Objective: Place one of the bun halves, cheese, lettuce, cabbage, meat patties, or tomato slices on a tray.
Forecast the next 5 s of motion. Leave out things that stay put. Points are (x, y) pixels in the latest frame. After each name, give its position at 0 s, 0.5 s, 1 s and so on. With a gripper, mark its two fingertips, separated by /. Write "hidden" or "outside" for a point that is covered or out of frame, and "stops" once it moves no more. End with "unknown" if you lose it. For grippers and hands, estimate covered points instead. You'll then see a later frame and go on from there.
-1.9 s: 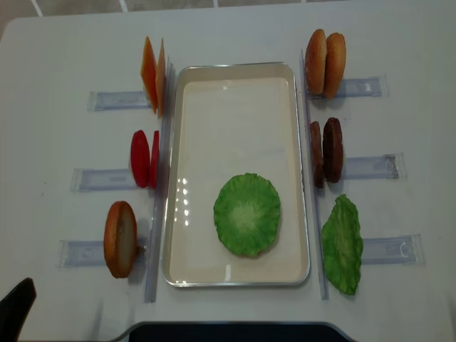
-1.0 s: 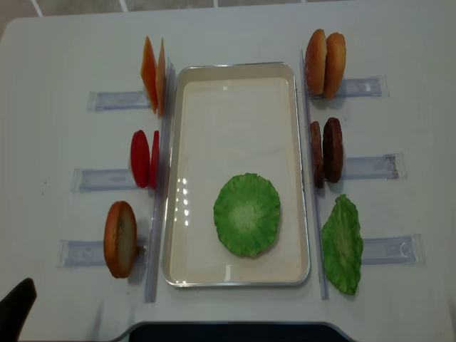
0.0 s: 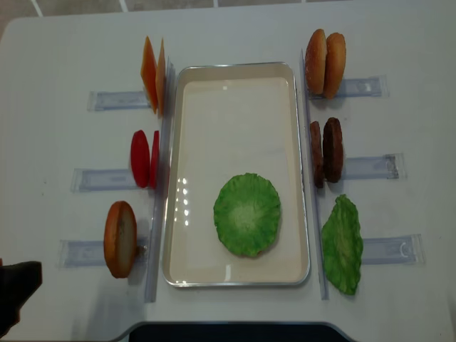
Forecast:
black robot gripper: (1, 261)/(40, 264) (15, 239)/(52, 241) (27, 204)/(64, 204) (40, 169)/(75, 167) (52, 135)/(87, 130) (58, 134)/(92, 130) (80, 139)/(114, 138) (110, 142)/(143, 142) (132, 146)/(164, 146) (140, 150)/(171, 151) (144, 156)/(172, 157)

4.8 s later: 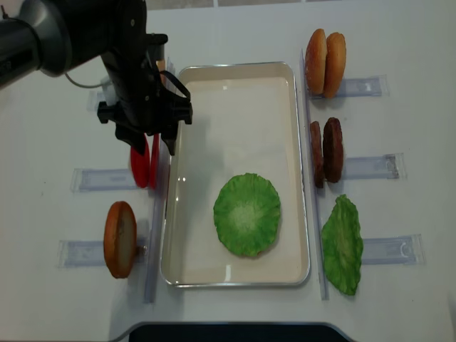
red tomato slice: (155, 160) (155, 160) (155, 160) (154, 160) (152, 160) (152, 156) (156, 146) (159, 137) (177, 133) (210, 145) (231, 172)
black robot gripper: (142, 155)/(172, 155) (145, 159)/(171, 160) (149, 163)/(167, 164) (150, 164)/(160, 166) (146, 163)/(155, 165) (145, 157)/(155, 160) (148, 149)/(158, 150) (150, 140)/(161, 141) (167, 136)/(178, 137) (200, 150)/(210, 149) (220, 177)/(230, 176)

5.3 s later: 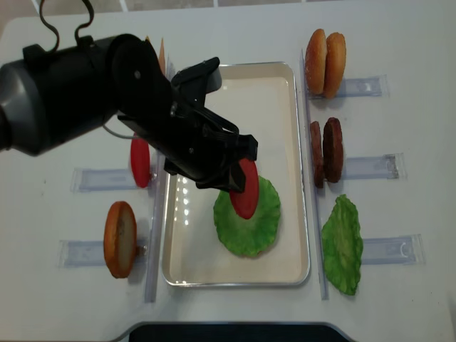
red tomato slice: (244, 187) (254, 200) (258, 205) (260, 209) (257, 212) (251, 215) stops
black robot gripper: (233, 192)/(242, 191) (244, 205)/(252, 203) (247, 209)/(256, 208) (249, 213)/(258, 212) (240, 215)/(258, 213) (228, 216)/(257, 212) (209, 212)/(244, 211) (169, 200)/(208, 207) (153, 178)/(194, 187) (143, 154)/(185, 162) (119, 135)/(161, 138)

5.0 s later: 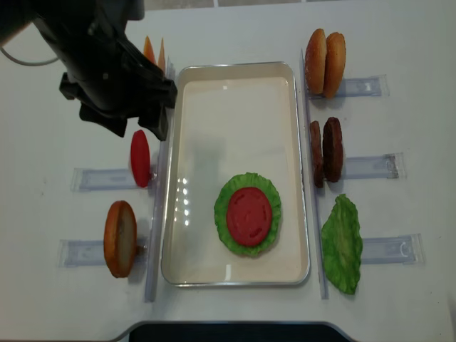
black robot gripper: (122, 136)/(164, 140) (92, 123)/(133, 123) (58, 115)/(100, 113) (28, 113)/(70, 111) (12, 105)/(56, 102) (7, 150)/(39, 148) (4, 206)/(22, 204) (1, 261)/(4, 260) (0, 270)/(14, 269) (0, 271)/(24, 270) (0, 273)/(26, 272)

